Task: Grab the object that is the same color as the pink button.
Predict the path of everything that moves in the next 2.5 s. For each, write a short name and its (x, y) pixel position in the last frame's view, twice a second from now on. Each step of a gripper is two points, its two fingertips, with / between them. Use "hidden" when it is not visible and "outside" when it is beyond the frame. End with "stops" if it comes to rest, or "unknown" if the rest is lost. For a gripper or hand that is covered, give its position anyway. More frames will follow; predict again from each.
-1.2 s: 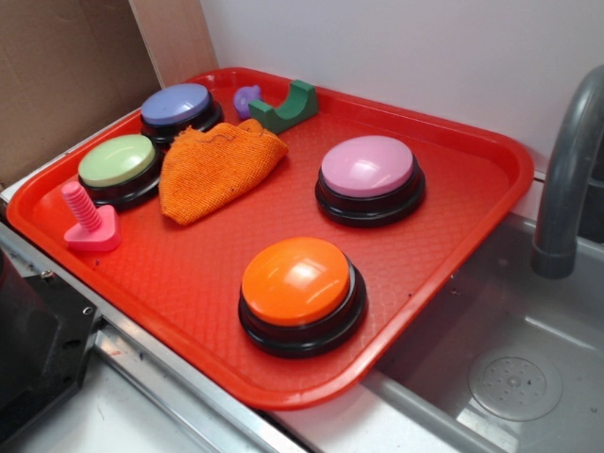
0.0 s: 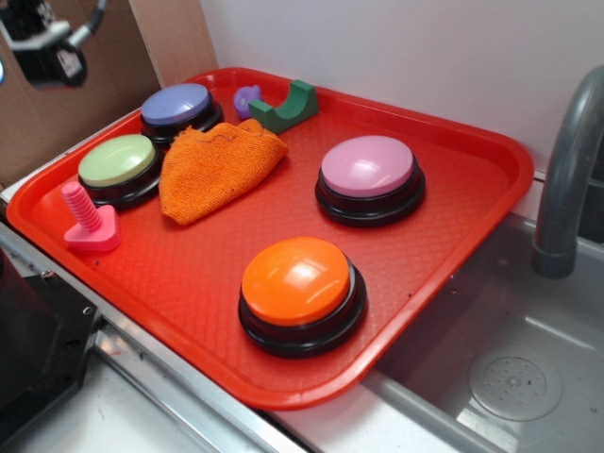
pink plastic bolt: (91, 222) (91, 222) (91, 222) (91, 223) (93, 207) (97, 175)
robot's right gripper: (3, 91)/(70, 89) (13, 165)/(82, 160) (52, 213)/(116, 205) (69, 225)/(119, 219) (80, 214)/(114, 213) (87, 145)/(123, 146)

